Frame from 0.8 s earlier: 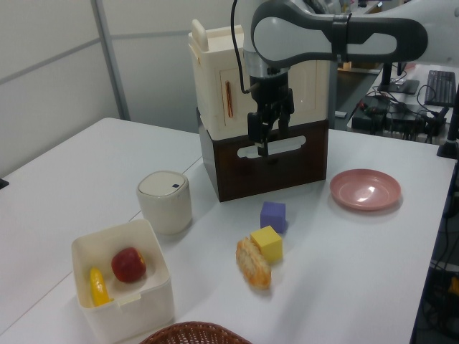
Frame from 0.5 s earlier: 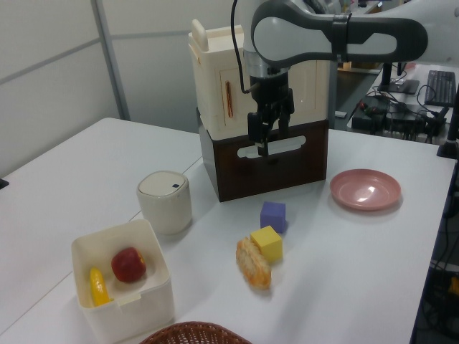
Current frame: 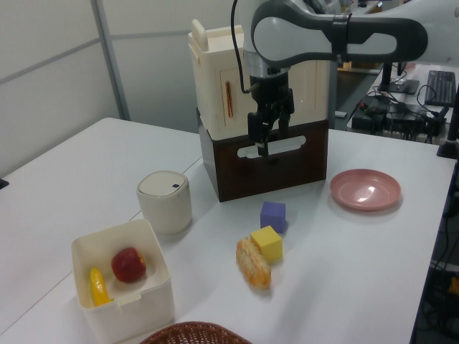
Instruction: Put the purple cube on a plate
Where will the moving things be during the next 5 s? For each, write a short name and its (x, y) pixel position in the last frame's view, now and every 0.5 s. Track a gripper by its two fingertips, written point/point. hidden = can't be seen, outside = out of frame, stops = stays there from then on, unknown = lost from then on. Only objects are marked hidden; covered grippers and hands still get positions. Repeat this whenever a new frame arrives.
purple cube: (273, 217) (273, 217) (273, 217) (273, 217) (273, 217) (273, 217) (273, 217) (273, 217) (288, 202) (311, 185) (353, 168)
gripper: (284, 136)/(264, 154) (282, 142)/(263, 160) (286, 143)/(268, 162) (296, 153)/(285, 171) (293, 174)/(283, 192) (289, 186)/(279, 204) (290, 189)/(280, 207) (279, 204)/(271, 222) (278, 211)/(273, 222) (314, 178)/(311, 188) (356, 163)/(357, 172)

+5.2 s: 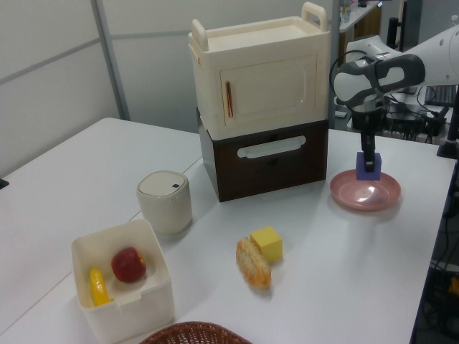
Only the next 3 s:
purple cube: (369, 166) (363, 186) stops
gripper: (369, 162)/(370, 171) (366, 162)/(367, 174) (364, 157)/(366, 171) (340, 145)/(335, 161) (312, 142)/(299, 159) (297, 138)/(277, 156) (286, 141)/(266, 159)

